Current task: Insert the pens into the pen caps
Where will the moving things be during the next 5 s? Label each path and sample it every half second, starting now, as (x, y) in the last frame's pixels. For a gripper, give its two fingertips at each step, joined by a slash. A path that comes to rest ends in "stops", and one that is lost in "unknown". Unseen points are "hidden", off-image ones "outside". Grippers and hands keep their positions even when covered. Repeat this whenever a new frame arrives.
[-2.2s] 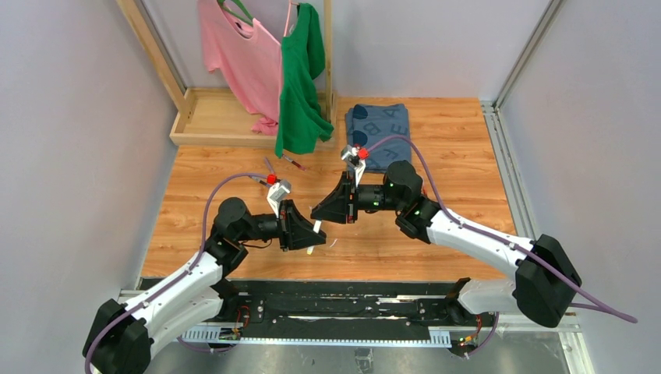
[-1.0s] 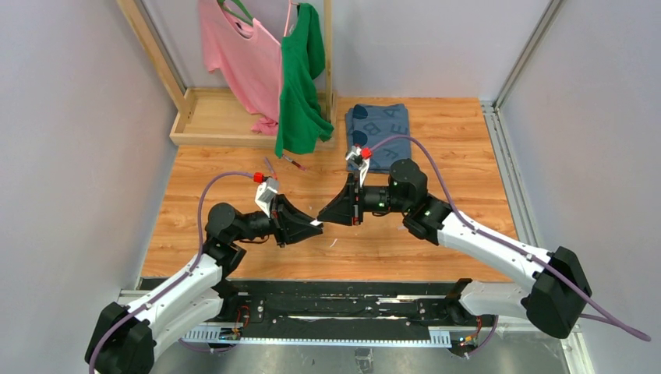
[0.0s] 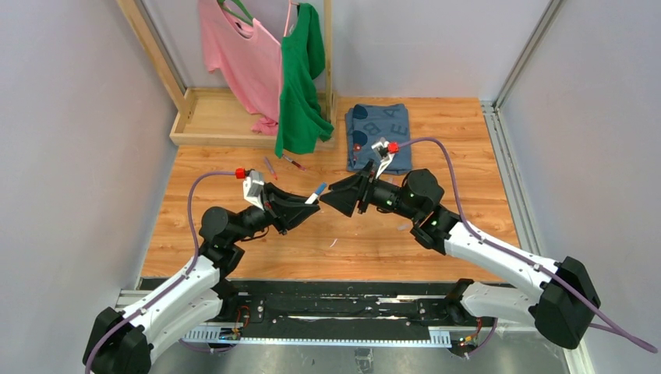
white marker pen: (309, 202) (308, 204) (348, 195) (434, 203) (443, 210) (433, 203) stops
blue marker cap: (321, 188) hidden hidden hidden hidden (427, 185) (427, 185) hidden hidden hidden hidden
robot's left gripper: (318, 203)/(319, 205) (319, 203)/(320, 205) (305, 191)/(319, 203) (255, 201)/(280, 200) (247, 201)/(273, 199) (246, 202)/(272, 199) (246, 201)/(274, 198) (244, 182)/(267, 174) (248, 175)/(262, 169) (252, 180)/(264, 175) (254, 181)/(262, 177)
robot's right gripper: (321, 195)/(328, 186) (310, 189)/(312, 186) (340, 169)/(341, 168) (436, 186)/(438, 186) (443, 195)/(445, 194) (428, 186)/(434, 186) (424, 178)/(438, 179) (418, 177)/(431, 178) (410, 174)/(422, 174) stops

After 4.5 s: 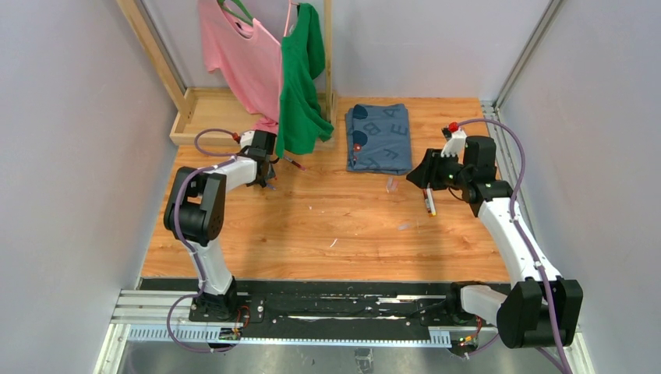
thin purple pen: (262, 182) (262, 186) (261, 193) (292, 203) (311, 203) (312, 202) (320, 200) (341, 200) (346, 226) (347, 259) hidden
robot's left gripper: (252, 180)/(264, 175) (254, 181)/(262, 177) (257, 189)/(258, 188) (290, 204)/(290, 203) (309, 200)/(310, 199) (312, 199)/(312, 199) (306, 197)/(307, 196) (281, 198)/(303, 192) (297, 197)/(316, 209) (333, 237)/(342, 260) (339, 256)/(345, 277)
robot's right gripper: (408, 176)/(419, 175) (407, 176)/(417, 176) (404, 177)/(413, 176) (350, 203)/(359, 198) (323, 220)/(334, 214) (311, 217)/(319, 212) (312, 213)/(313, 213) (336, 210)/(337, 210) (358, 239)/(359, 239) (357, 268)/(357, 268) (358, 281)/(358, 281)

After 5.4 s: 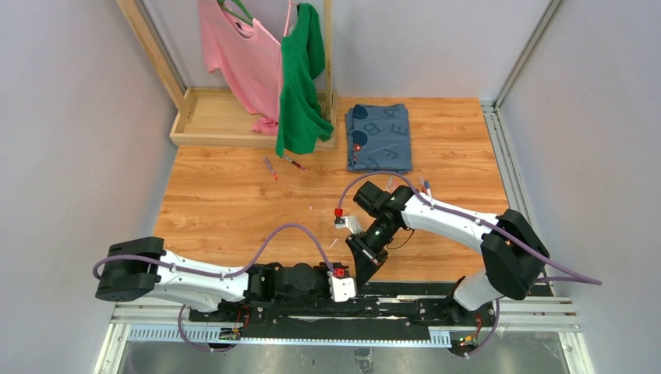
translucent pen cap: hidden (404, 225) hidden hidden hidden hidden (399, 221) (389, 227) hidden hidden hidden
robot's left gripper: (349, 268)/(351, 280) (348, 273)/(348, 275) (335, 235)/(336, 237) (318, 220)/(319, 222) stops
robot's right gripper: (359, 285)/(359, 284) (357, 278)/(359, 276) (382, 221)/(393, 219) (399, 230)/(410, 230) (398, 227)/(409, 228) (396, 221)/(407, 221) (396, 216)/(402, 216) (392, 221)/(393, 221) (360, 234)/(364, 231) (364, 242)/(375, 233) (370, 234)/(381, 227)

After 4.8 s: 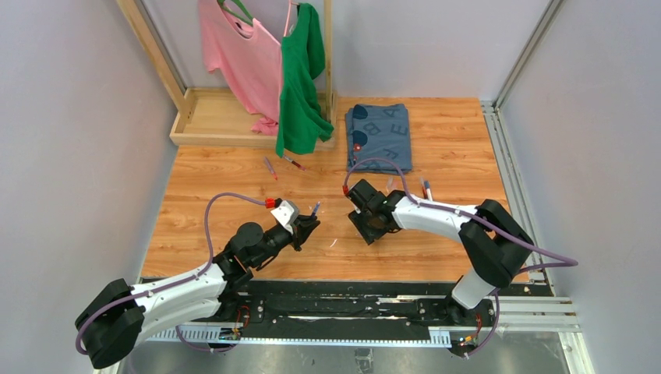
translucent pen cap: hidden (360, 230) (360, 231) (360, 231) (361, 232) (362, 232) (362, 232) (362, 231) (345, 200) (329, 175) (323, 179)
robot's right gripper: (369, 238)/(380, 230) (366, 226)/(377, 220) (363, 221)/(373, 216) (360, 220)/(371, 218) (359, 230)/(368, 228) (358, 230)/(365, 228) (358, 229)/(364, 228) (362, 227)/(365, 227) (342, 189)/(345, 189) (329, 171)/(331, 170) (321, 176)/(323, 175)

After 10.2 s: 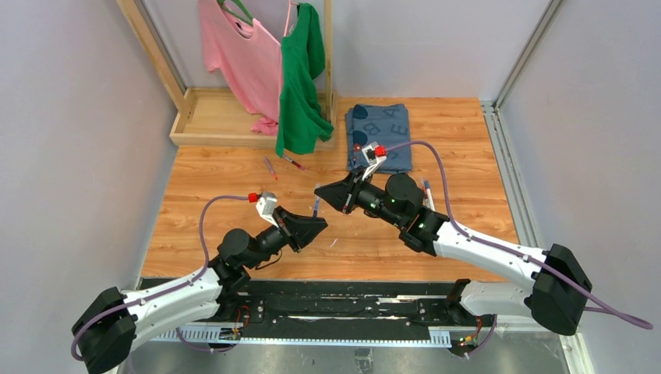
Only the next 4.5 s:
thin purple pen: (315, 213) (316, 212) (317, 212) (318, 210) (318, 207) (316, 203) (315, 200) (319, 199) (325, 202) (331, 209)
translucent pen cap: (318, 191) (319, 190) (319, 189) (321, 187) (322, 184) (321, 181) (319, 177) (323, 177) (330, 182) (337, 190)
robot's left gripper: (325, 219)/(326, 220) (327, 218)/(328, 219) (328, 219)/(329, 220) (329, 218)/(330, 219) (329, 214)/(329, 215) (326, 209)/(326, 209) (325, 206)/(326, 206) (328, 201)/(329, 202) (333, 204)/(333, 204) (339, 217)/(339, 218)
robot's right gripper: (316, 191)/(318, 190) (318, 189)/(320, 188) (318, 189)/(320, 188) (322, 188)/(324, 188) (322, 184)/(324, 184) (320, 179)/(323, 179) (318, 176)/(321, 176) (320, 174)/(323, 174) (321, 191)/(330, 189) (343, 193)/(357, 187)

